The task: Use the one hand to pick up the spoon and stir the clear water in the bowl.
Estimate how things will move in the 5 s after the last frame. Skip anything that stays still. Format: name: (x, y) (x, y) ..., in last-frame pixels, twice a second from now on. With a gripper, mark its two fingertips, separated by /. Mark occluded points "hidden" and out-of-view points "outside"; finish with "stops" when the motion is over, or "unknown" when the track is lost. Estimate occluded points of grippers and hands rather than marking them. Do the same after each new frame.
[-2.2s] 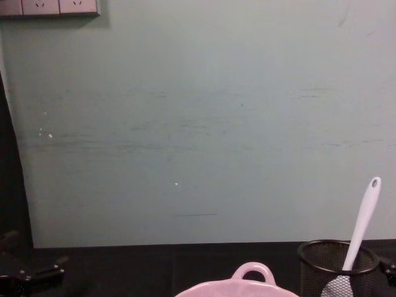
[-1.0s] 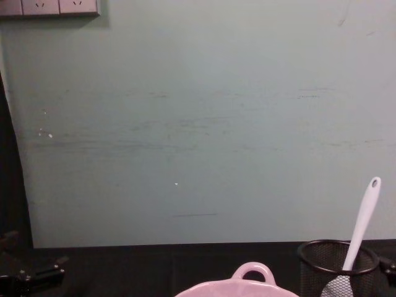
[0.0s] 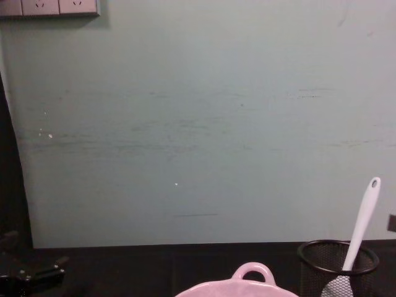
white silicone spatula: (351, 254) (351, 254) (351, 254) (351, 253) (350, 245) (348, 195) (347, 149) (347, 145) (325, 151) (275, 176) (242, 242)
robot's right gripper: (394, 225)/outside (357, 191)/(384, 218) (340, 175)/(360, 201) (348, 187)/(363, 201) (357, 188)/(361, 192) (350, 128)/(354, 128) (344, 79)/(349, 78) (345, 80)/(349, 79) (345, 73)/(350, 73) (262, 104)/(267, 103) (236, 174)/(241, 171)

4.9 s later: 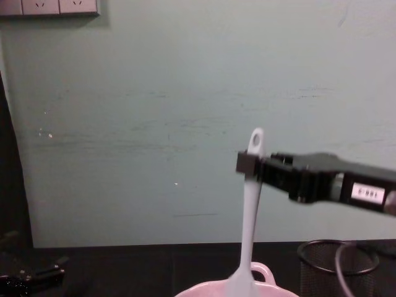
white silicone spatula: (247, 236) (218, 268) (249, 246) (264, 256) (224, 261) (235, 254) (250, 257) (243, 262) (221, 262) (260, 247) (249, 264)
robot's right gripper: (240, 165)/(245, 163) (209, 197)/(214, 194) (241, 181)/(247, 178) (254, 187)/(259, 184) (214, 193)/(219, 190) (222, 189)/(228, 187) (262, 181)/(268, 179) (222, 196)/(227, 193) (211, 192)/(216, 190) (256, 179)/(261, 176) (241, 193)/(246, 189)

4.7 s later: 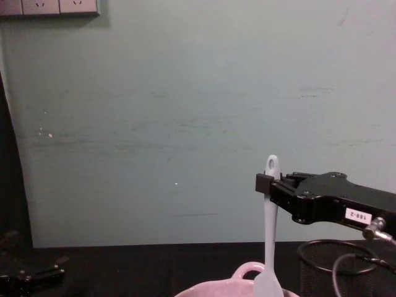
white silicone spatula: (270, 247) (235, 275) (206, 270) (240, 258) (267, 249) (261, 248) (254, 248) (260, 249) (249, 260) (209, 275) (230, 260)
robot's right gripper: (260, 181)/(266, 178) (219, 202)/(225, 197) (194, 199)/(200, 195) (242, 183)/(248, 181) (258, 183)/(264, 181) (216, 201)/(222, 198) (206, 195)/(212, 193) (263, 182)/(269, 180) (244, 198)/(250, 195) (200, 203)/(206, 200) (218, 191)/(224, 189)

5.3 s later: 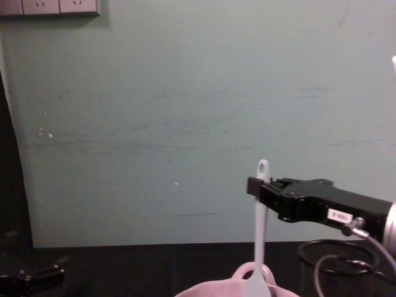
white silicone spatula: (259, 248) (262, 264) (219, 275) (217, 262) (252, 251) (256, 260) (233, 267) (242, 211) (275, 177) (308, 184) (334, 197)
robot's right gripper: (250, 184)/(256, 182) (254, 196)/(260, 193) (202, 205)/(208, 202) (197, 196)/(203, 194) (248, 185)/(253, 183) (254, 189)/(259, 186) (216, 199)/(222, 196) (233, 137)/(239, 135) (277, 75)/(282, 74) (315, 80)/(320, 79) (324, 135)/(329, 134)

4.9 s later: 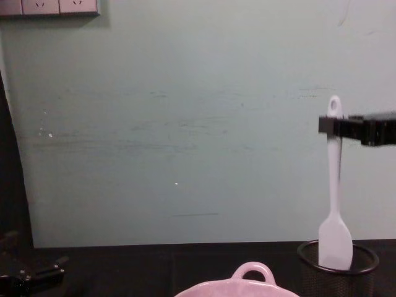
white silicone spatula: (335, 189) (332, 228) (337, 239) (338, 243) (345, 249) (351, 256) stops
robot's right gripper: (323, 123)/(328, 122) (323, 166)/(327, 165) (330, 178)/(334, 178) (335, 183)/(340, 184) (333, 191)/(349, 194) (334, 202)/(364, 209) (349, 206)/(382, 212) outside (391, 223)/outside (389, 257)/outside (388, 259)/outside

